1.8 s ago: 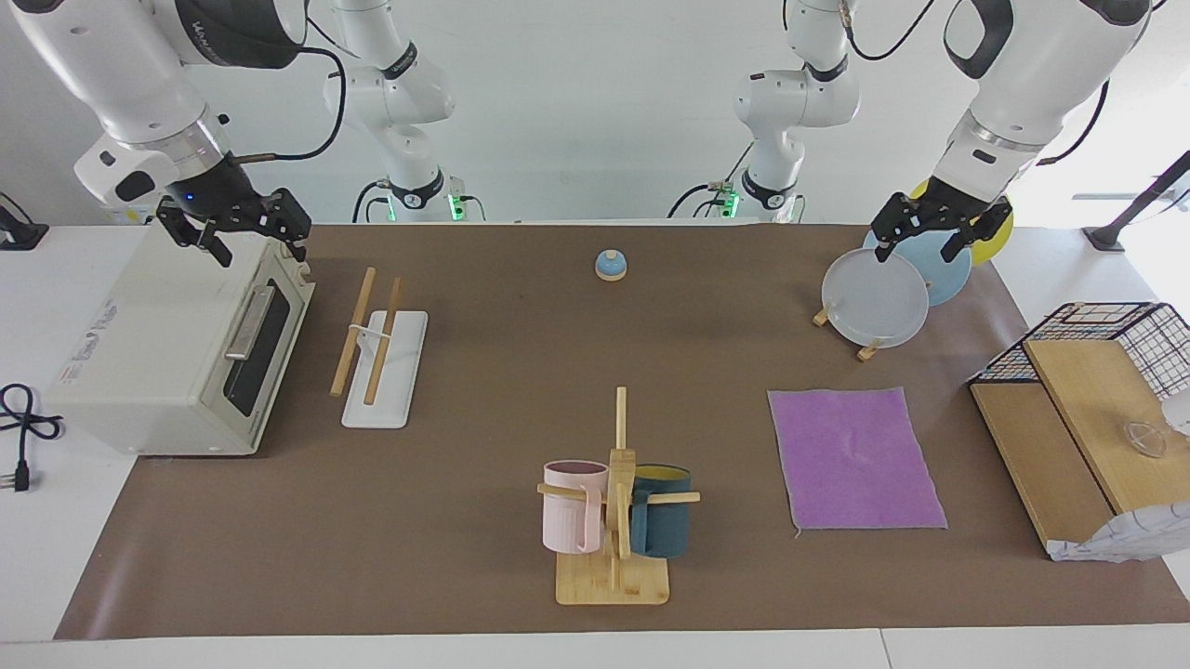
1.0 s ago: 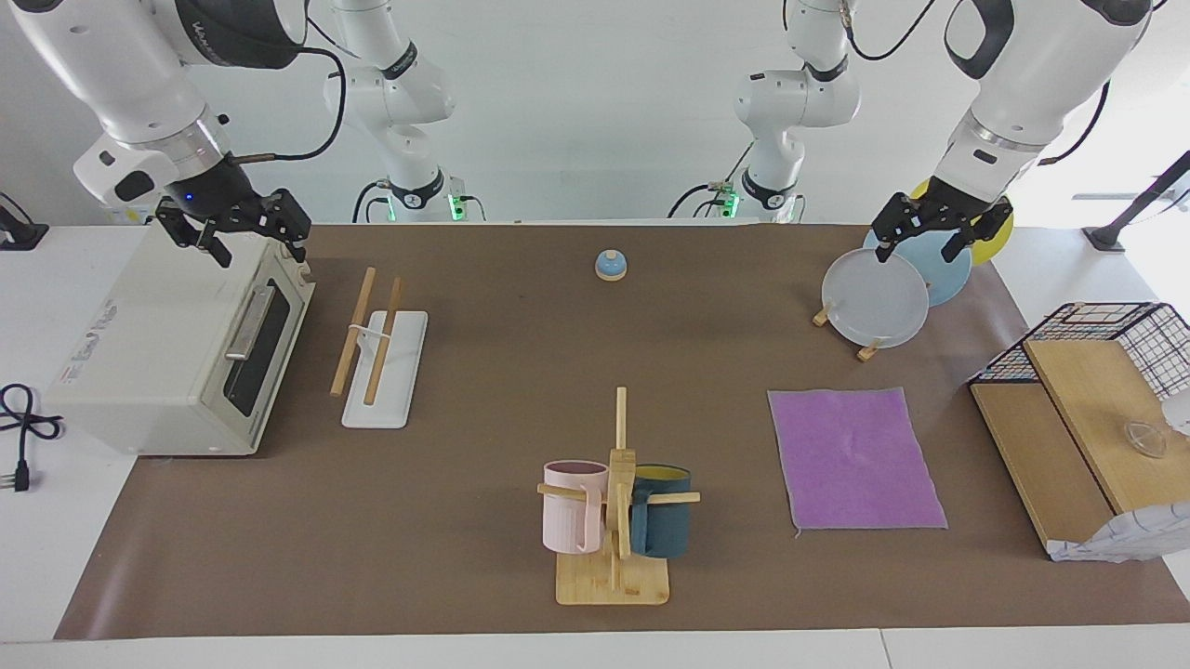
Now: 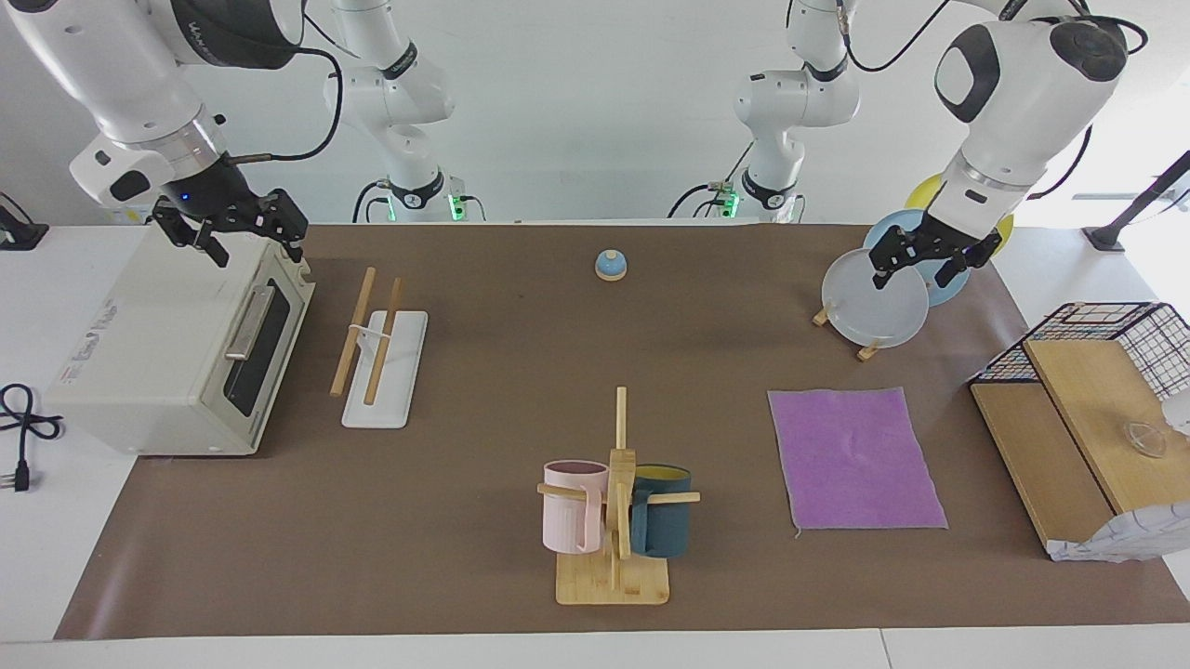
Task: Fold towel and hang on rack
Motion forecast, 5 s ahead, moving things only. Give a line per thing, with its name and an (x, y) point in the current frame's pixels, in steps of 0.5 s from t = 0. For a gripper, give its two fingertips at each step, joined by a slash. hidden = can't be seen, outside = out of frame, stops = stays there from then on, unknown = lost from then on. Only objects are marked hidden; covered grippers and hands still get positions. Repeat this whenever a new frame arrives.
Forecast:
purple and grey towel: (855, 459) (855, 459) (855, 459) (855, 459) (855, 459) (855, 459) (855, 459) (855, 460) (854, 462) (844, 465) (825, 465)
robot's left gripper: (881, 284)/(939, 282) (878, 370)/(929, 364) (875, 395)/(919, 389) (878, 398)/(918, 391) (879, 402)/(913, 397) (885, 403)/(908, 401) (893, 404)/(898, 403) (897, 407)/(898, 407) (892, 416)/(893, 416) (860, 414)/(861, 414) (808, 405)/(808, 406)

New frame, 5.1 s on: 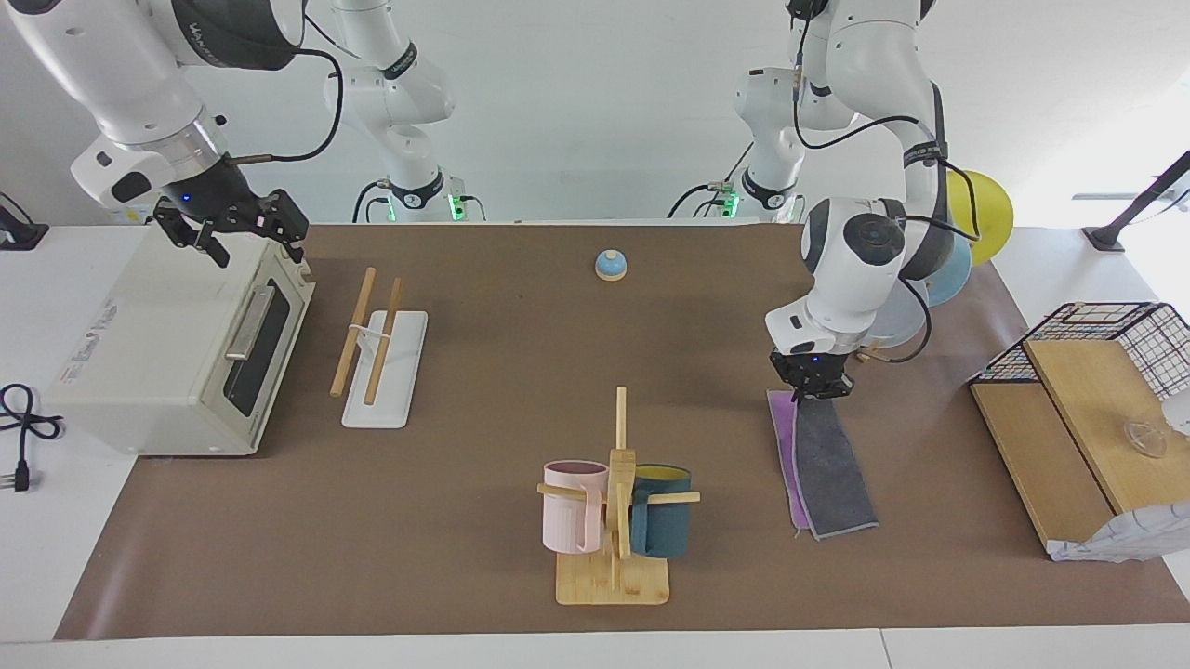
purple and grey towel: (820, 465) (820, 462) (820, 461) (820, 461) (820, 461) (820, 461) (820, 461) (818, 461) (820, 456) (776, 393) (714, 320)
robot's left gripper: (798, 402)/(799, 402) (793, 394)/(801, 398) (790, 385)/(841, 404) (827, 397)/(880, 412) (816, 410)/(864, 424) (814, 410)/(853, 422) (824, 416)/(842, 421) (830, 418)/(831, 419) (827, 408)/(828, 408) (792, 365)/(793, 365) (720, 296)/(721, 295)

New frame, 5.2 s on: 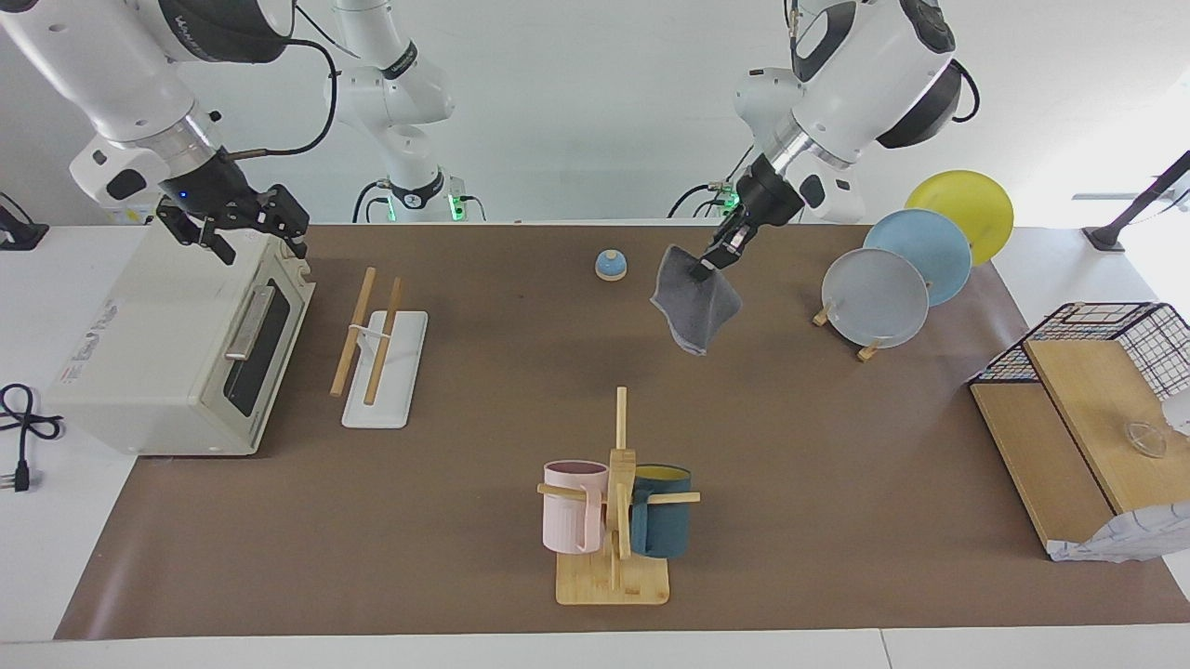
purple and grey towel: (694, 297) (622, 285) (580, 276) (578, 274) (574, 275) (574, 275) (577, 275) (569, 283) (533, 317) (439, 331) (409, 338)
robot's left gripper: (697, 276)/(697, 275) (615, 253)/(615, 252) (591, 246)/(591, 245) (585, 242)/(584, 242) (579, 242)/(579, 241) (579, 243)/(579, 242) (580, 243)/(579, 242) (566, 241)/(563, 230) (579, 255)/(571, 221) (636, 288)/(643, 257) (708, 309)/(728, 286)
robot's right gripper: (233, 259)/(299, 254) (358, 242)/(400, 252) (477, 223)/(506, 245) (511, 223)/(528, 249) (539, 228)/(555, 258) (551, 243)/(566, 271) (564, 258)/(566, 261) (564, 261)/(564, 261) (526, 289)/(527, 289) (431, 301)/(432, 301) (395, 307)/(397, 307)

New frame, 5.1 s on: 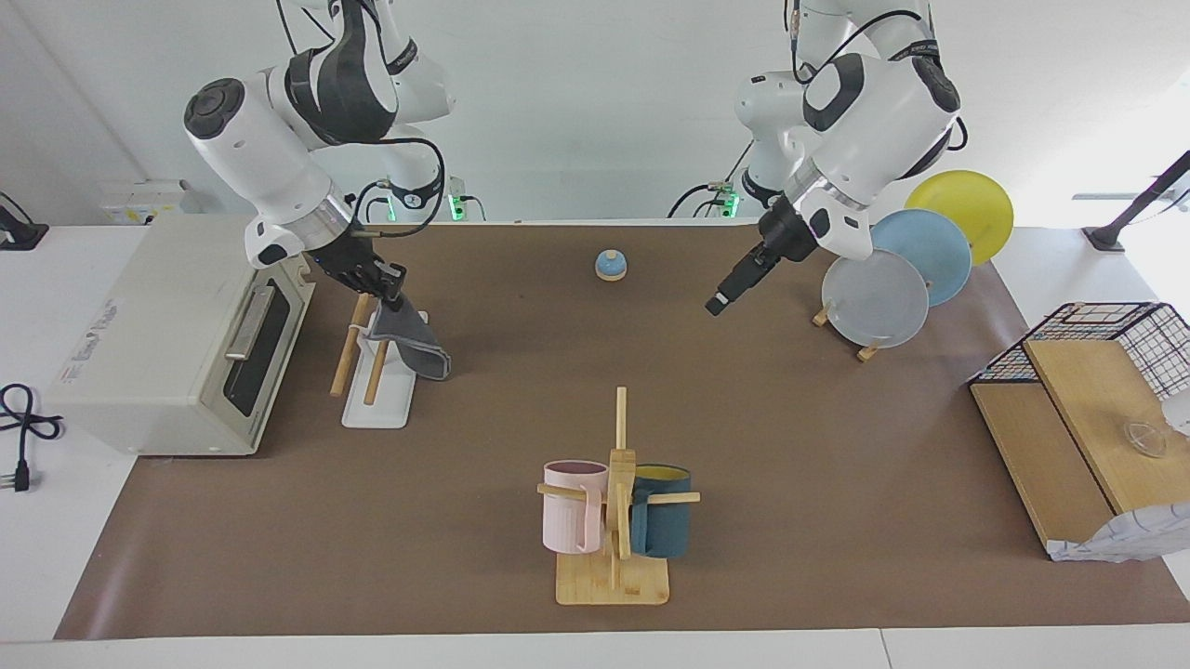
purple and grey towel: (405, 338) (412, 333) (368, 324) (363, 322) (361, 322) (374, 329) (382, 333) stops
robot's left gripper: (714, 311)/(736, 290) (780, 339)/(822, 332) (826, 339)/(881, 340) (861, 319)/(922, 319) (864, 311)/(927, 311) (861, 304)/(923, 304) (848, 301)/(908, 302) (855, 292)/(915, 293) stops
robot's right gripper: (396, 306)/(397, 307) (411, 306)/(413, 307) (333, 305)/(334, 305) (315, 305)/(317, 305) (309, 307)/(310, 307) (294, 307)/(321, 308) (253, 290)/(311, 292) (232, 247)/(293, 250) (222, 246)/(287, 249) (221, 240)/(289, 243) (221, 230)/(289, 232)

